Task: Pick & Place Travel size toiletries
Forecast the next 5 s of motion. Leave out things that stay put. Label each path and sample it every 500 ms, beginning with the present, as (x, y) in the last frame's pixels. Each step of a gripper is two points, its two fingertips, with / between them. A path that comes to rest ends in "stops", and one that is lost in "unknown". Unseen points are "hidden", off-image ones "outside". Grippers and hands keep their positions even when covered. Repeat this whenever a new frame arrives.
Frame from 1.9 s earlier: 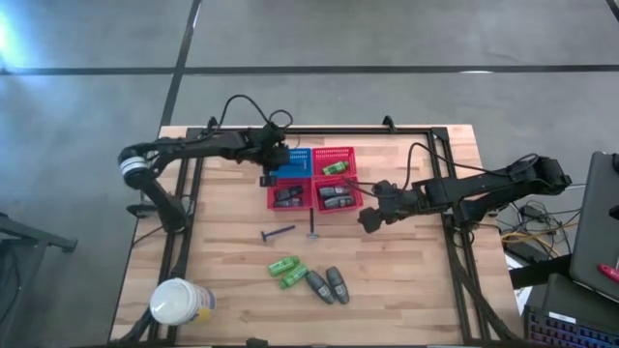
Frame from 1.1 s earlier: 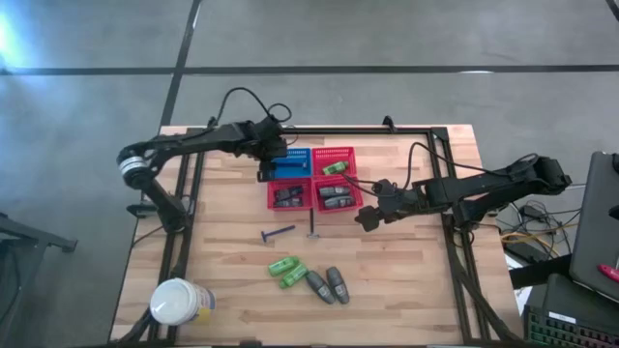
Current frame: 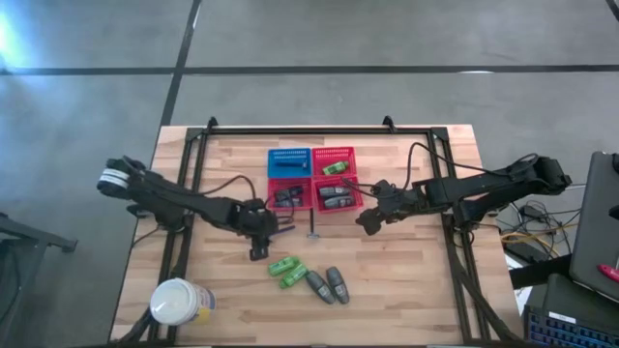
blue disposable razor: (277, 232) (277, 215) (277, 199) (279, 179) (286, 160) (289, 163) stops
robot's left gripper: (269, 227)/(271, 240) (273, 230)/(275, 240) (274, 231)/(274, 233) (273, 169)/(273, 172) (284, 159)/(284, 161) (284, 150)/(284, 160) (272, 146)/(275, 159) (256, 189)/(258, 200) (264, 226)/(266, 239) (272, 251)/(274, 269) (277, 258)/(282, 275)

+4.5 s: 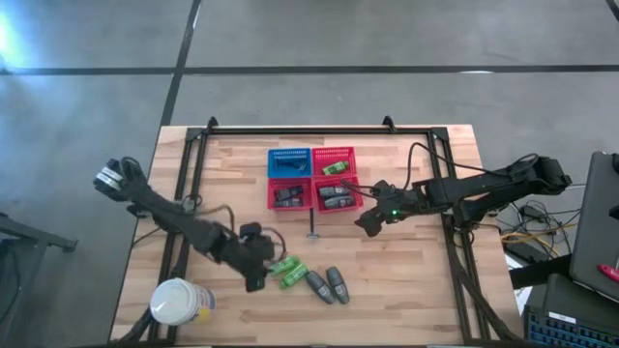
small green bottle: (283, 266) (283, 266) (284, 265) (287, 263) (294, 253) (307, 232) (318, 216) (323, 211) (323, 211) (324, 211) (326, 203)
robot's left gripper: (272, 251)/(274, 269) (277, 258)/(282, 275) (281, 258)/(285, 275) (279, 258)/(284, 272) (284, 243)/(286, 253) (307, 216)/(309, 228) (318, 205)/(318, 216) (323, 207)/(323, 218) (324, 206)/(324, 217) (322, 207)/(322, 219) (300, 197)/(303, 215)
robot's right gripper: (356, 223)/(368, 214) (356, 227)/(369, 216) (357, 229)/(369, 217) (357, 228)/(369, 217) (354, 232)/(365, 223) (338, 217)/(347, 214) (326, 216)/(336, 214) (324, 213)/(334, 212) (324, 215)/(331, 215) (326, 215)/(329, 214) (327, 209)/(330, 209)

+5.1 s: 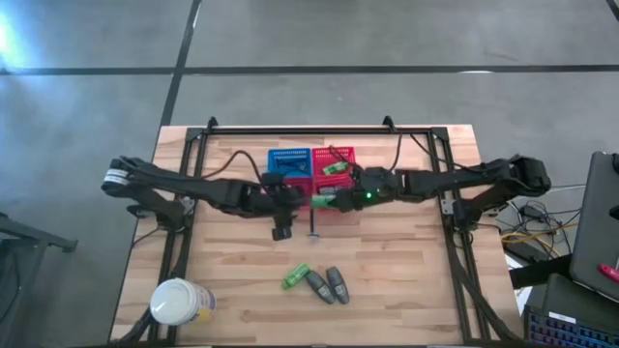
small green bottle: (326, 201) (335, 166) (333, 160) stops
robot's left gripper: (293, 196)/(296, 214) (277, 174)/(282, 191) (272, 163)/(279, 178) (271, 178)/(278, 192) (281, 200)/(293, 208) (292, 217)/(306, 223) (308, 219)/(322, 223) (302, 216)/(314, 218) (306, 218)/(310, 220) (302, 231)/(304, 232) (308, 224)/(309, 226)
robot's right gripper: (328, 203)/(331, 203) (333, 166)/(337, 167) (331, 158)/(337, 157) (340, 153)/(351, 149) (364, 164)/(379, 155) (381, 171)/(397, 161) (385, 172)/(399, 162) (384, 170)/(396, 161) (382, 168)/(393, 160) (381, 170)/(391, 162) (363, 180)/(369, 174)

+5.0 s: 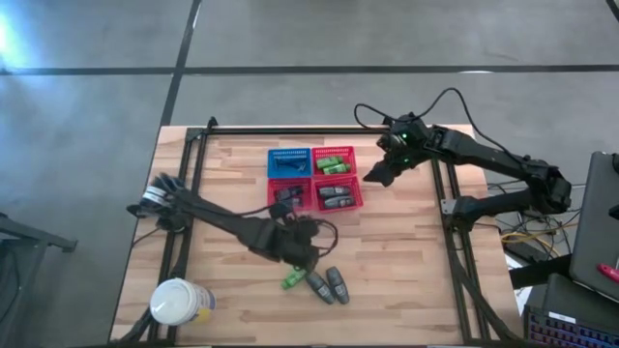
small green bottle: (295, 276) (295, 276) (295, 276) (295, 276) (295, 276) (295, 276) (295, 276) (295, 276) hidden hidden (309, 234)
robot's left gripper: (308, 224)/(309, 226) (306, 205)/(307, 208) (287, 182)/(287, 185) (286, 156)/(286, 158) (291, 157)/(290, 160) (284, 155)/(285, 167) (292, 208)/(296, 222) (291, 268)/(296, 284) (291, 271)/(301, 287) (293, 270)/(299, 283) (297, 238)/(301, 247)
robot's right gripper: (363, 180)/(369, 174) (345, 196)/(350, 191) (346, 190)/(350, 186) (346, 187)/(353, 183) (346, 185)/(354, 182) (346, 187)/(355, 182) (350, 191)/(358, 186) (351, 196)/(358, 188) (352, 197)/(359, 189) (354, 198)/(361, 189) (357, 201)/(363, 193)

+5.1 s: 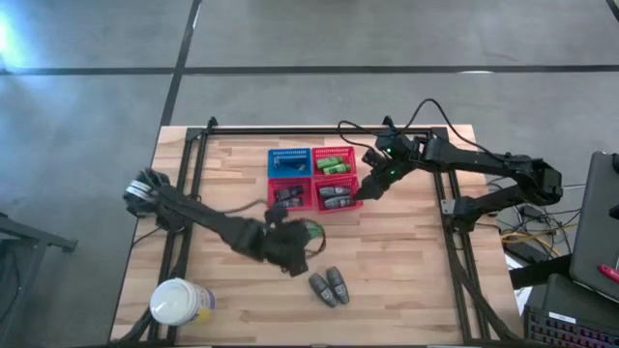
small green bottle: (309, 234) (319, 217) (330, 201) (332, 193) (335, 175) (336, 164) stops
dark gray bottle: (323, 290) (323, 290) (323, 290) (323, 290) (323, 290) (323, 290) (323, 290) (323, 290) (323, 291) (329, 269) (342, 209)
robot's left gripper: (302, 230)/(306, 239) (321, 201)/(325, 210) (329, 196)/(332, 205) (328, 195)/(331, 205) (315, 184)/(322, 200) (309, 184)/(317, 200) (307, 208)/(309, 225) (320, 263)/(310, 278) (324, 282)/(315, 297) (320, 280)/(313, 292) (335, 200)/(338, 213)
robot's right gripper: (352, 199)/(359, 193) (341, 207)/(348, 201) (335, 203)/(342, 198) (333, 202)/(337, 200) (336, 180)/(338, 180) (337, 161)/(340, 162) (339, 158)/(347, 158) (367, 175)/(380, 168) (383, 188)/(396, 182) (382, 191)/(395, 184) (369, 189)/(376, 185)

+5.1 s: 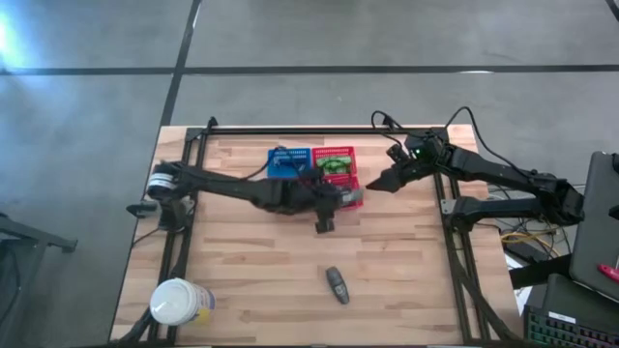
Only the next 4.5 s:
dark gray bottle: (345, 197) (353, 181) (350, 180) (345, 181) (341, 184) (341, 188) stops
robot's left gripper: (335, 191)/(338, 204) (344, 174)/(348, 188) (343, 172)/(346, 186) (336, 175)/(339, 189) (320, 180)/(323, 195) (317, 185)/(319, 201) (289, 206)/(288, 222) (263, 205)/(262, 222) (248, 196)/(250, 211) (239, 199)/(241, 214)
robot's right gripper: (367, 187)/(374, 184) (360, 186)/(365, 183) (353, 187)/(357, 186) (349, 186)/(350, 186) (343, 184)/(344, 184) (350, 194)/(353, 194) (359, 239)/(369, 233) (333, 273)/(348, 266) (327, 285)/(345, 274) (328, 287)/(345, 276)

